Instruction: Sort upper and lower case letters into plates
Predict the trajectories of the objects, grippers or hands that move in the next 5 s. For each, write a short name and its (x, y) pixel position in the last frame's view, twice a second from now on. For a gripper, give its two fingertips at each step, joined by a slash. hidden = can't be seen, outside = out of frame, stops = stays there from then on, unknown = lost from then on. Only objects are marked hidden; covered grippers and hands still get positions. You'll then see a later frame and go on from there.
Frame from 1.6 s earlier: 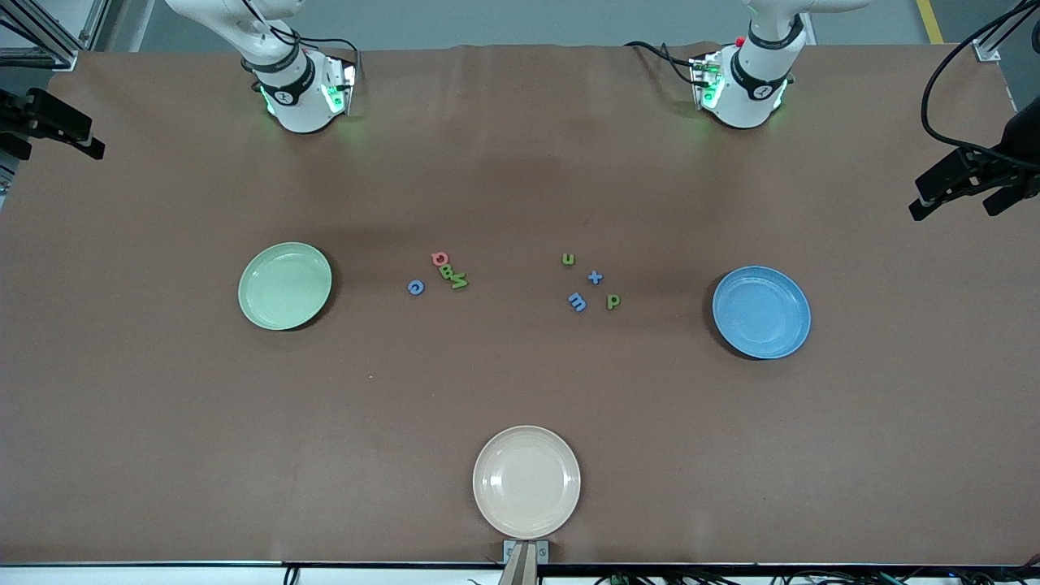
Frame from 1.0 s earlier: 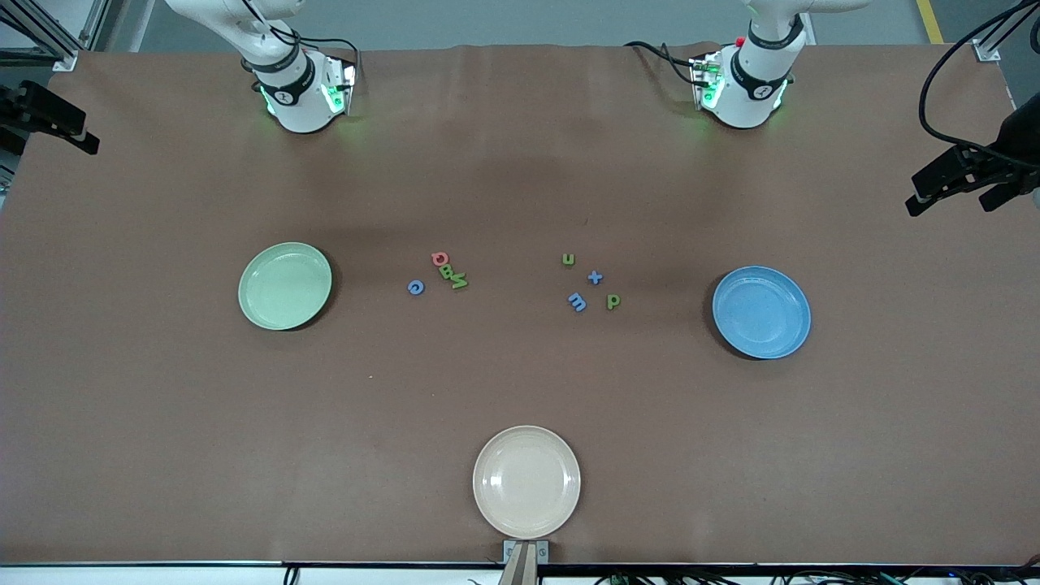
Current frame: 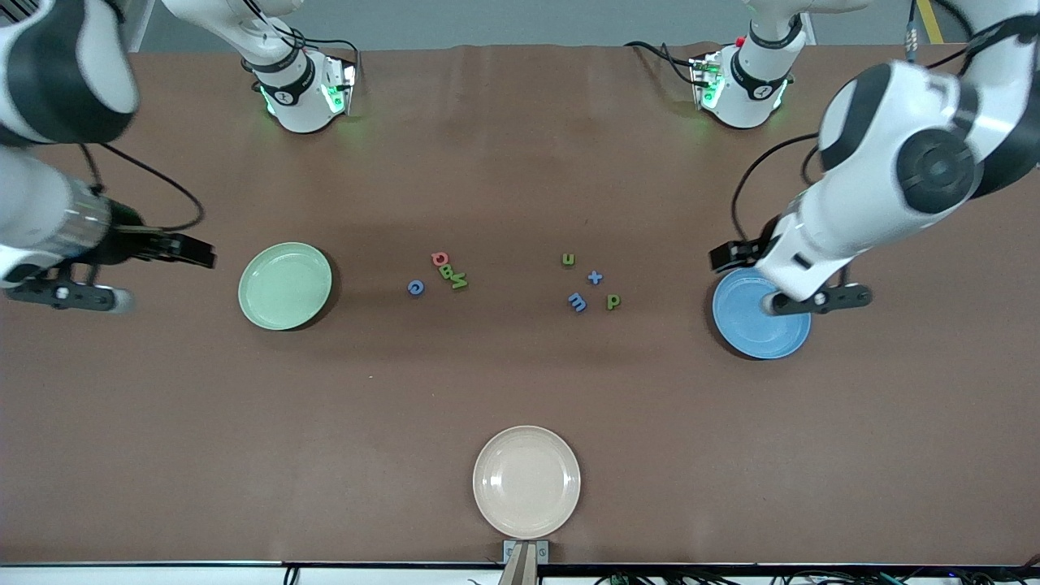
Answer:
robot's left gripper: (721, 267)/(777, 261) (628, 302)/(675, 292) (605, 296)/(647, 288) (601, 295)/(640, 287) (601, 300)/(636, 295) (604, 302)/(630, 298) (608, 302)/(625, 300) (611, 304)/(623, 302) (682, 307)/(695, 305) (749, 305)/(763, 304) (770, 310)/(784, 310)
robot's right gripper: (149, 255)/(207, 260) (284, 274)/(330, 288) (360, 276)/(399, 290) (395, 282)/(429, 295) (402, 283)/(430, 294) (409, 287)/(424, 293) (401, 289)/(415, 294) (330, 298)/(345, 301) (262, 291)/(277, 293) (274, 279)/(291, 281) (289, 275)/(329, 283)

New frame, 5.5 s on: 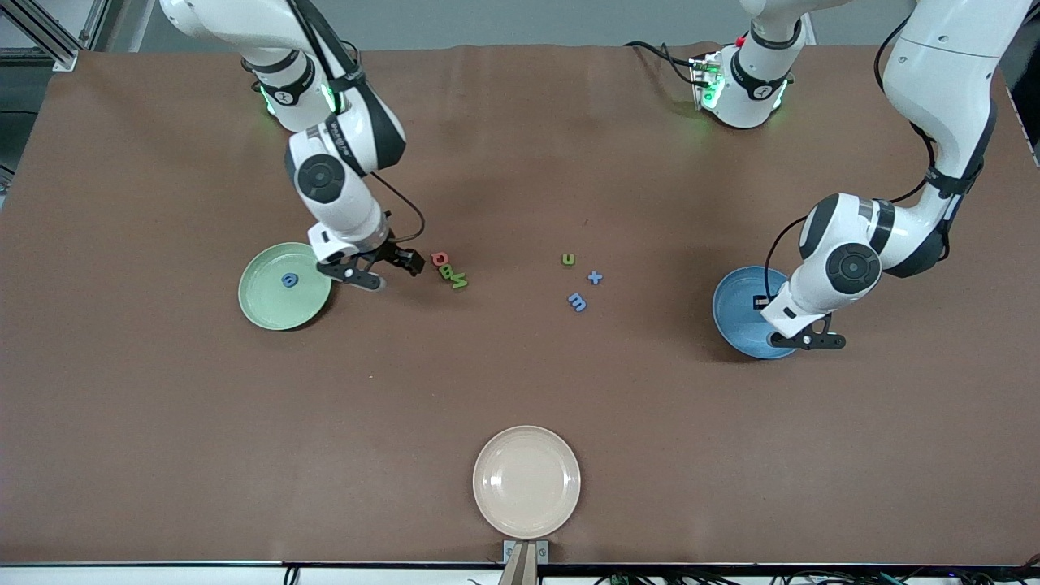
red letter Q: (439, 258) hidden hidden hidden hidden hidden hidden hidden (307, 267) stops
robot's left gripper: (770, 312)/(783, 312) (761, 321)/(793, 322) (702, 330)/(747, 324) (616, 326)/(652, 305) (577, 320)/(609, 295) (563, 314)/(594, 290) (562, 312)/(590, 291) (565, 310)/(582, 297) (567, 307)/(576, 300) (594, 305)/(605, 299) (682, 300)/(695, 296)
robot's right gripper: (375, 260)/(414, 272) (422, 252)/(462, 250) (427, 259)/(464, 250) (429, 261)/(458, 254) (431, 264)/(446, 261) (351, 282)/(367, 277) (300, 268)/(315, 263) (291, 267)/(311, 261) (287, 263)/(328, 259) (366, 254)/(408, 252) (429, 262)/(469, 254)

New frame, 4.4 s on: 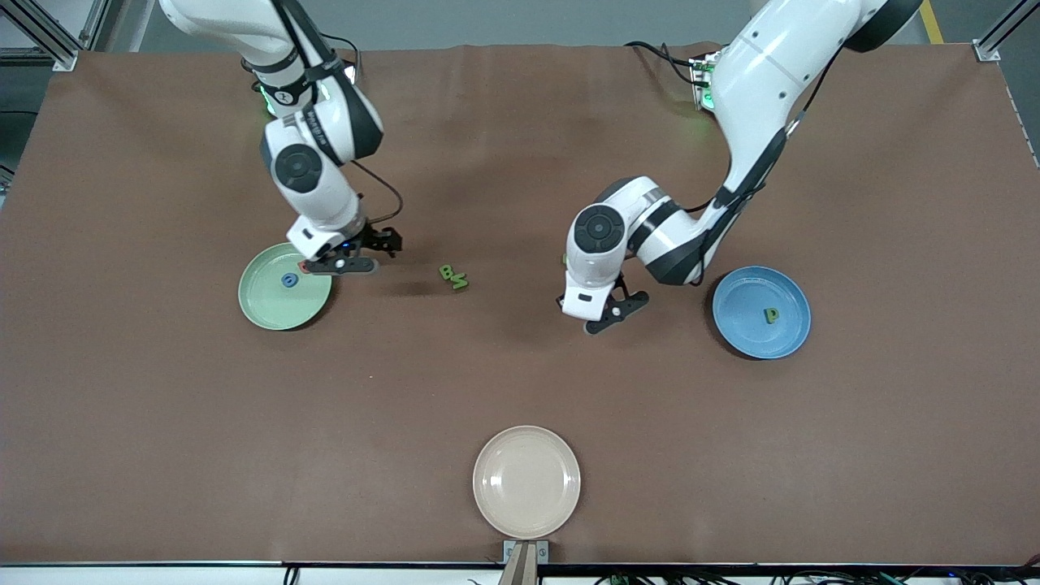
green letter B: (447, 271) hidden hidden hidden hidden hidden hidden hidden hidden (275, 275) hidden
robot's left gripper: (582, 305)/(593, 299) (659, 303)/(672, 299) (729, 302)/(742, 300) (749, 302)/(762, 301) (744, 301)/(757, 300) (733, 306)/(762, 304) (689, 307)/(731, 295) (613, 291)/(645, 267) (585, 287)/(609, 258) (581, 289)/(604, 260) (582, 288)/(599, 266)
robot's right gripper: (350, 255)/(392, 254) (418, 259)/(459, 253) (440, 265)/(478, 256) (435, 273)/(469, 262) (436, 276)/(458, 269) (429, 281)/(441, 277) (334, 295)/(346, 291) (267, 280)/(279, 275) (261, 275)/(273, 270) (243, 274)/(282, 262) (318, 267)/(360, 266)

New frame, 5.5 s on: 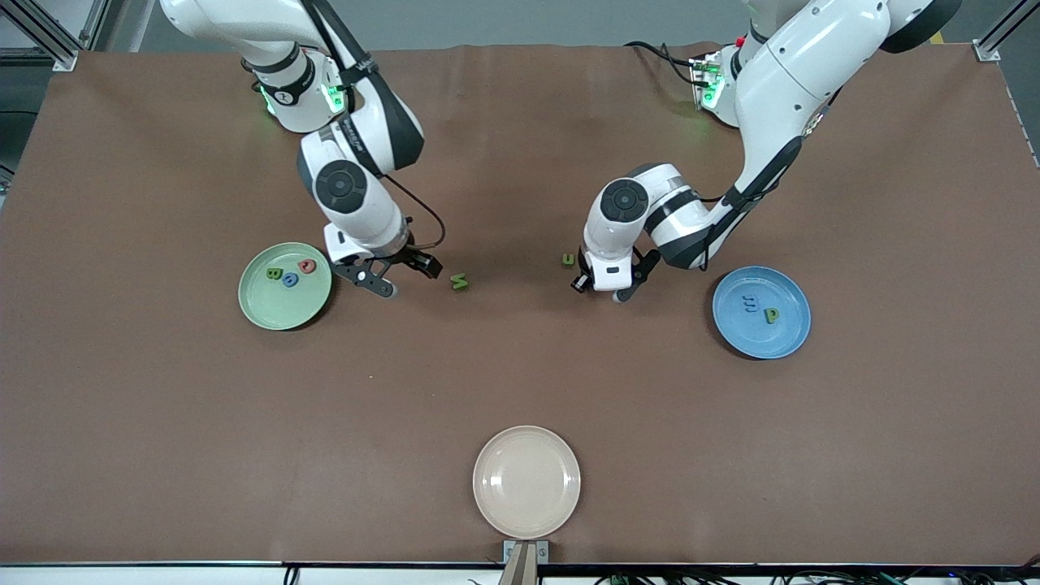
robot's left gripper: (584, 286)/(593, 274) (587, 286)/(593, 278) (636, 300)/(644, 292) (719, 301)/(728, 294) (759, 297)/(770, 292) (759, 295)/(769, 291) (757, 295)/(768, 291) (753, 299)/(778, 290) (725, 302)/(767, 288) (636, 279)/(680, 273) (585, 259)/(627, 256)
robot's right gripper: (393, 255)/(430, 273) (398, 261)/(427, 291) (429, 263)/(447, 298) (448, 267)/(463, 300) (455, 274)/(467, 298) (462, 279)/(468, 291) (419, 285)/(427, 297) (326, 278)/(337, 289) (295, 286)/(306, 295) (301, 288)/(311, 297) (279, 279)/(309, 299)

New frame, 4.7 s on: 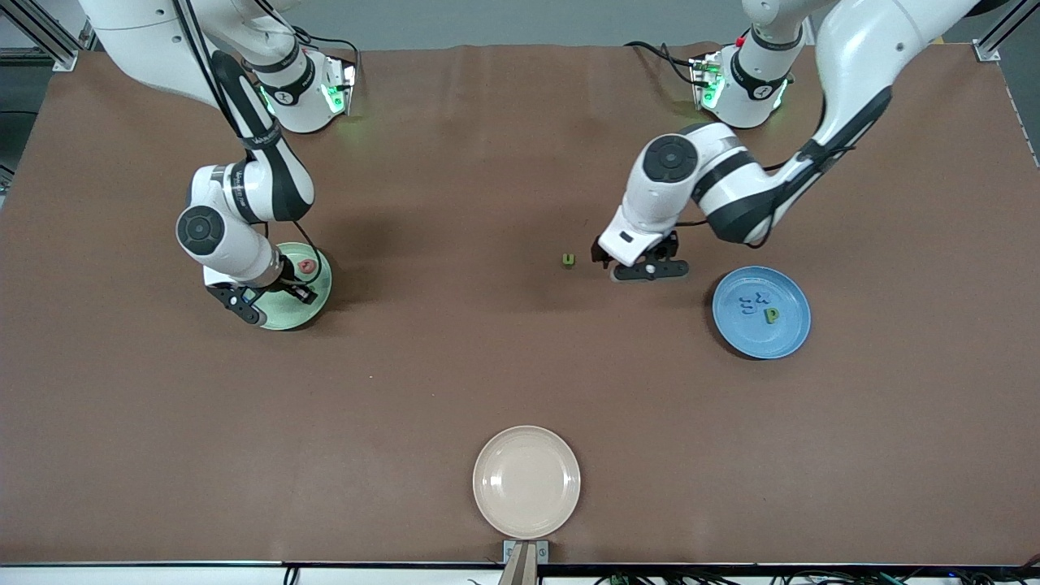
robot's left gripper: (607, 266)/(651, 262) (564, 258)/(606, 256) (550, 260)/(588, 260) (556, 258)/(581, 258) (559, 258)/(578, 258) (563, 259)/(574, 259) (576, 275)/(588, 274) (656, 300)/(669, 300) (734, 315)/(747, 315) (762, 318)/(774, 319) (755, 319)/(768, 320)
robot's right gripper: (293, 284)/(310, 297) (267, 279)/(305, 294) (169, 292)/(219, 294) (85, 282)/(148, 284) (48, 276)/(110, 279) (69, 276)/(131, 277) (54, 273)/(119, 274) (57, 262)/(121, 263) (46, 231)/(112, 231) (26, 174)/(94, 174) (16, 153)/(87, 152)

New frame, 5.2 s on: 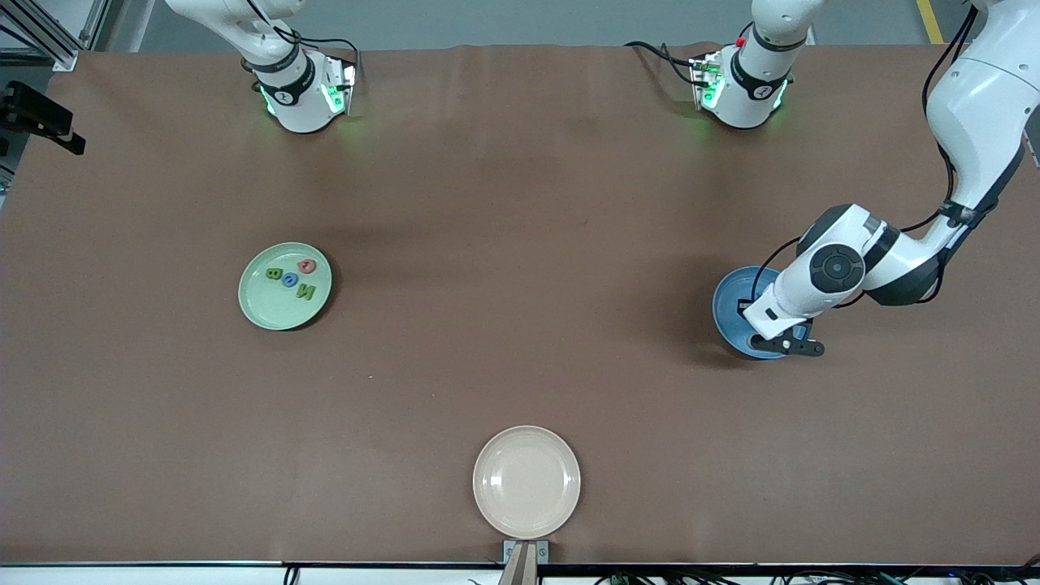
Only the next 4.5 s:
robot's left gripper: (754, 320)/(767, 321) (753, 320)/(769, 322) (756, 320)/(800, 324) (796, 314)/(845, 319) (799, 312)/(847, 316) (802, 298)/(846, 307) (769, 295)/(814, 302) (758, 297)/(804, 302) (799, 297)/(849, 300) (861, 262)/(922, 263)

